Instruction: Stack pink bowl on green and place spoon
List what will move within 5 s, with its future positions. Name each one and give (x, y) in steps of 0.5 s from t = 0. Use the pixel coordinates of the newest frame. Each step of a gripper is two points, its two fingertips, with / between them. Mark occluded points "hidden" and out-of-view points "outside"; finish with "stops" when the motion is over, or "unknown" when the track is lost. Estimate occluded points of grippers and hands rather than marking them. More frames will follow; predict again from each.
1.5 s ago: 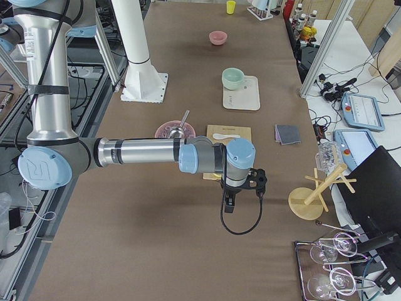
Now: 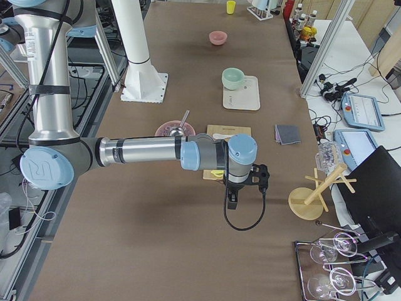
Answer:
robot's left gripper: outside/(230, 1) outside/(229, 1) outside/(229, 1) outside/(229, 1) outside/(231, 0) outside/(236, 4) (230, 21)/(231, 26) (221, 25)/(221, 29) (219, 28)/(219, 33) (218, 33)/(218, 35) (217, 35)/(216, 36)

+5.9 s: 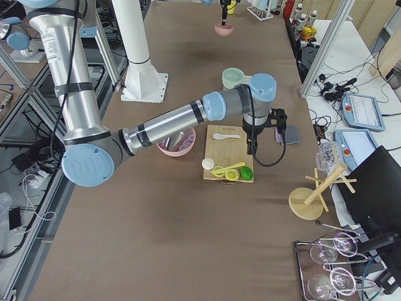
small pink bowl: (224, 29) (227, 28) (228, 27) (229, 26) (230, 25) (232, 25) (235, 25) (236, 30) (235, 46) (233, 61) (233, 72)
white spoon: (226, 136) (226, 136) (226, 136) (226, 136) (226, 136) (229, 134) (233, 132) (236, 130) (238, 127) (240, 124) (242, 122)
robot's left gripper: (221, 27)/(221, 27) (224, 26)/(224, 26) (227, 23)/(227, 23) (227, 23)/(227, 23) (227, 23)/(227, 23) (227, 23)/(227, 23) (228, 22)/(228, 22) (233, 30)/(233, 30) (230, 57)/(230, 57) (229, 68)/(229, 68) (229, 68)/(229, 68)
robot's right gripper: (248, 133)/(249, 152) (244, 122)/(245, 137) (233, 129)/(234, 143) (229, 128)/(231, 141) (230, 129)/(231, 140) (230, 134)/(231, 140) (234, 135)/(234, 137) (243, 129)/(244, 131) (247, 123)/(247, 126) stops

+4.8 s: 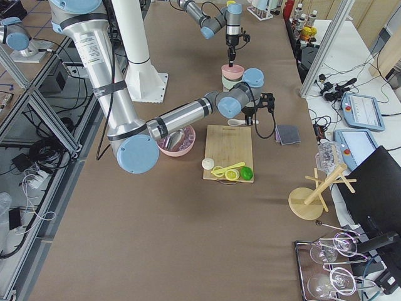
white spoon: (242, 122) (242, 122) (242, 117) (241, 101) (239, 82) (238, 69) (239, 68) (240, 73) hidden hidden hidden
robot's left gripper: (229, 68)/(229, 68) (229, 68)/(229, 68) (231, 63)/(233, 66) (237, 43)/(241, 45) (234, 23)/(236, 26) (232, 18)/(232, 21) (232, 18)/(232, 21) (232, 18)/(232, 21) (233, 16)/(234, 19) (235, 2)/(236, 6) outside
robot's right gripper: (247, 122)/(247, 124) (247, 121)/(247, 124) (247, 118)/(248, 121) (248, 89)/(248, 92) (240, 71)/(240, 73) (243, 69)/(242, 71) (244, 69)/(244, 71) (244, 65)/(243, 72) (245, 62)/(243, 74) (245, 84)/(246, 95) (236, 132)/(239, 148)

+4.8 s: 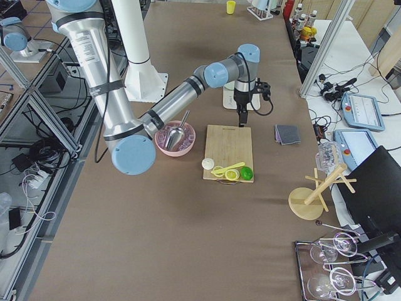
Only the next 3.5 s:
robot's right gripper: (239, 113)/(241, 127) (233, 164)/(236, 183) (235, 184)/(237, 205) (233, 186)/(234, 207) stops

